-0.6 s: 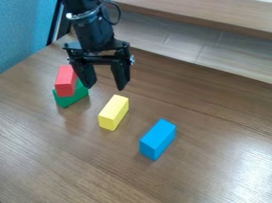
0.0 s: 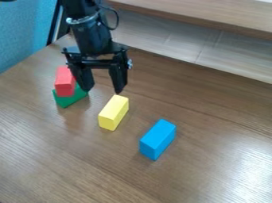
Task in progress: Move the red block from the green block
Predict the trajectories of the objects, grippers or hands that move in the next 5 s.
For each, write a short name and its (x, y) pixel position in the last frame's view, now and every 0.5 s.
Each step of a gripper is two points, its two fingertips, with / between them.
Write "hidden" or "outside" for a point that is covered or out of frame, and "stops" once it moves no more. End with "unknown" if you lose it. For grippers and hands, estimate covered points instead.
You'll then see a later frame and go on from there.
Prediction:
red block: (66, 81) (66, 81) (66, 81) (66, 81) (66, 81) (77, 78) (89, 75) (101, 71) (123, 74) (128, 78) (128, 81)
black robot gripper: (88, 91)/(118, 93) (63, 79)/(93, 79) (38, 67)/(69, 64) (39, 74)/(71, 67) (47, 83)/(79, 76) (62, 80)/(90, 75) (76, 76)/(101, 74) (90, 73)/(112, 73) (113, 75)/(133, 77) (116, 77)/(137, 79) (107, 73)/(134, 72)

